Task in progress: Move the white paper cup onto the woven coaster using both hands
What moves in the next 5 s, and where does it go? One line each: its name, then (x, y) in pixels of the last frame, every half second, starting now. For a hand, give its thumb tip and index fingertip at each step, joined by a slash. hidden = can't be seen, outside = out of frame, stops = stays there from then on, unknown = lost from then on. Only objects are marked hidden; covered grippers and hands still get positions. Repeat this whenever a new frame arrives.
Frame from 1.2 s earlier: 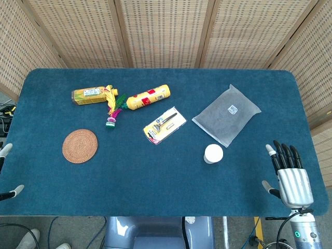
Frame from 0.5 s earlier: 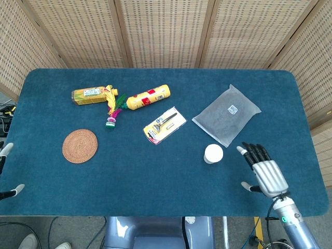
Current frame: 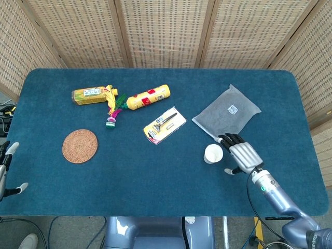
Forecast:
white paper cup: (213, 154) (213, 154) (197, 156) (164, 152) (150, 154) (150, 155) (150, 155) (150, 155) (151, 155) (146, 153) (113, 145)
left robot hand: (27, 184)/(18, 143) (29, 184)/(20, 143) (29, 183)/(20, 143) (28, 182)/(19, 142) (28, 181)/(19, 141) (40, 174)/(36, 135) (81, 162)/(92, 127) (130, 160)/(151, 134) (143, 165)/(168, 141) (141, 163)/(160, 144) (109, 153)/(123, 134)
right robot hand: (225, 170)/(215, 139) (217, 165)/(209, 143) (198, 165)/(190, 145) (167, 160)/(158, 141) (159, 163)/(147, 138) (193, 162)/(181, 128) (242, 165)/(237, 129) (259, 169)/(260, 133) (261, 167)/(263, 131) (261, 167)/(263, 131) (259, 168)/(261, 132)

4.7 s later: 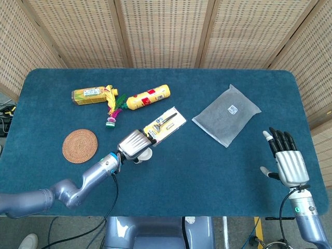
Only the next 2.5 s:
white paper cup: (144, 153) (92, 140) (73, 143) stops
left robot hand: (140, 162)/(155, 145) (88, 147)/(102, 128) (71, 150)/(80, 131) (72, 150)/(84, 128) (63, 148)/(71, 115) (30, 164)/(17, 126)
right robot hand: (260, 168)/(263, 131) (258, 169)/(259, 133) (254, 171)/(254, 136) stops

